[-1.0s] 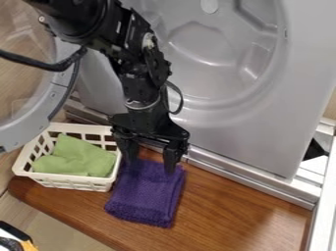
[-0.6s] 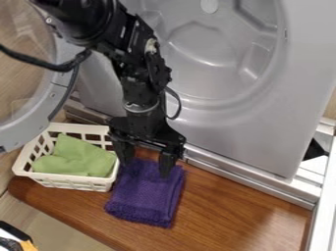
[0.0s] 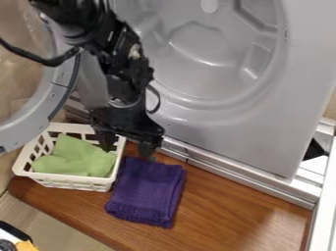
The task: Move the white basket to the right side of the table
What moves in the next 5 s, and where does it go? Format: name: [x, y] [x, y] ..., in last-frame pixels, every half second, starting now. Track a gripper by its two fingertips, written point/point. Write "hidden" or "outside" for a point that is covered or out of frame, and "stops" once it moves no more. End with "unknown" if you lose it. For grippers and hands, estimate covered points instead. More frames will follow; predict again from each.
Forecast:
white plastic basket: [70, 157] [70, 157] [70, 157] [66, 155] [71, 155] [108, 155] [141, 157] [174, 176] [190, 187] [198, 191] [203, 194]
green cloth: [77, 158] [77, 158] [77, 158] [73, 157] [78, 156] [112, 155] [143, 156] [176, 176] [192, 190] [197, 193] [198, 196]
folded purple towel: [146, 192] [146, 192] [146, 192] [146, 192] [146, 192] [163, 198] stops
black robot gripper: [107, 151]/[144, 161] [104, 159]/[140, 168] [108, 166]/[127, 170] [108, 164]/[119, 168] [111, 164]/[123, 167] [144, 160]/[156, 164] [176, 161]/[189, 166] [210, 184]/[225, 188] [236, 206]/[250, 211] [221, 205]/[261, 219] [217, 205]/[260, 222]

